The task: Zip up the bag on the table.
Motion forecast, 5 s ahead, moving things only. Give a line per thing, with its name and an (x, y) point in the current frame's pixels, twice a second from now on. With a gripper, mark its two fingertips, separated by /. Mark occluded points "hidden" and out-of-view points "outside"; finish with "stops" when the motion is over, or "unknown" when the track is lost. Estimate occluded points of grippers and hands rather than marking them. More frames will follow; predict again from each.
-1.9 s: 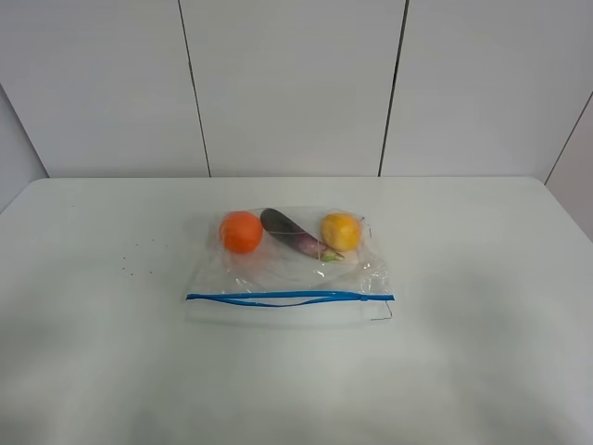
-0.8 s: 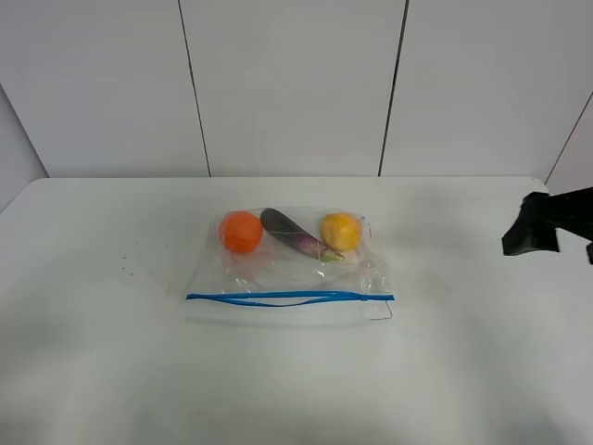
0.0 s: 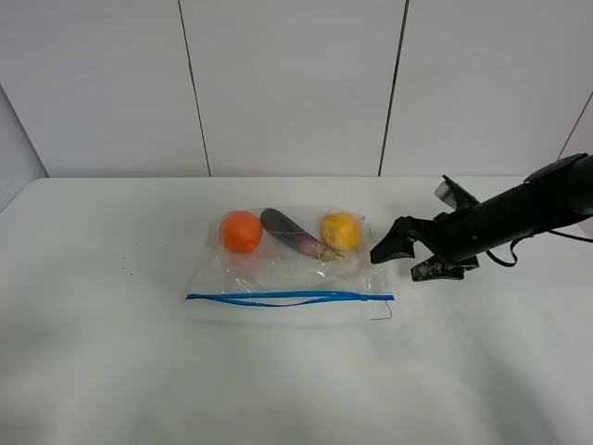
clear zip bag with blue zipper and produce: (290, 258) (290, 258) (290, 258) (289, 258) (284, 250) (279, 239) (275, 229) stops
right gripper: (372, 261)/(413, 277) (356, 271)/(386, 287) (357, 277)/(375, 288) (364, 284)/(370, 289) (356, 273)/(359, 279) (347, 257)/(349, 263) (337, 244)/(339, 251) (332, 242)/(334, 249) stops

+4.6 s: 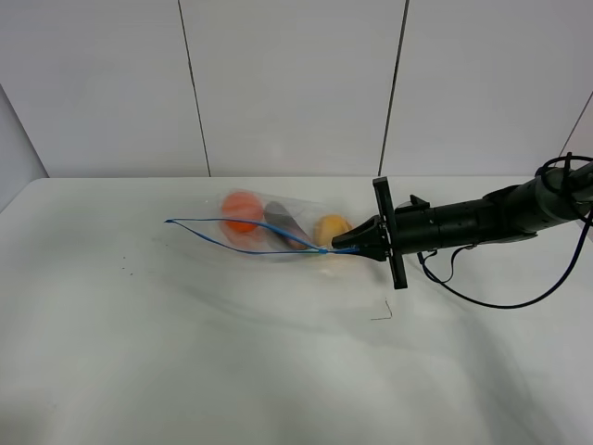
left gripper: outside outside outside (255, 121)/(266, 177) (319, 199)/(317, 252) (329, 220)/(324, 268) (330, 233)/(324, 264) (330, 238)/(325, 261) (330, 242)/(325, 258) (325, 247)/(324, 252) (320, 244)/(319, 248)

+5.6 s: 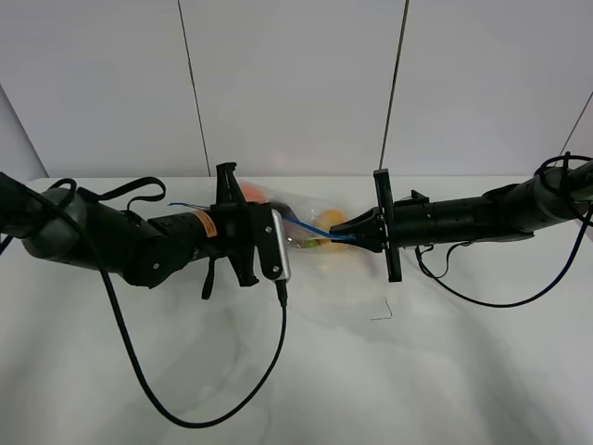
left gripper: (272, 212)/(272, 217) (223, 200)/(223, 204) (190, 195)/(190, 198) (182, 197)/(182, 201) (171, 202)/(175, 211) (151, 198)/(160, 217) (137, 220)/(120, 235) (103, 261)/(56, 264) (59, 277)/(8, 278) outside outside

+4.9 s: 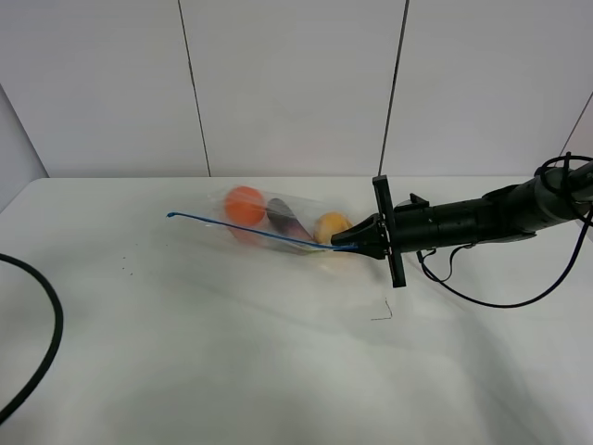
clear zip bag with blue zipper and produce: (273, 222) (273, 222) (273, 222) (273, 222) (273, 222) (273, 222) (273, 228) (274, 246) (274, 250) stops
right gripper: (331, 239)/(333, 248) (331, 239)/(333, 248) (331, 239)/(333, 248) (331, 239)/(333, 248) (331, 239)/(333, 248) (331, 239)/(333, 248) (329, 235)/(336, 255) (345, 224)/(373, 267) (405, 211)/(459, 220) (435, 223)/(495, 224) (485, 280)/(555, 278)

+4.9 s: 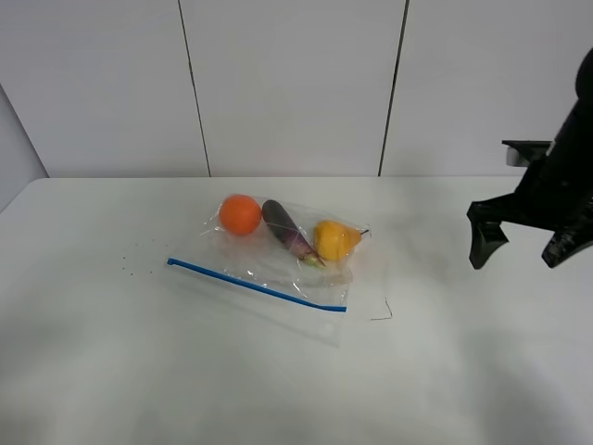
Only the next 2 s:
right gripper: (475, 268)/(549, 266) (534, 341)/(586, 342) (584, 363)/(591, 366) outside outside

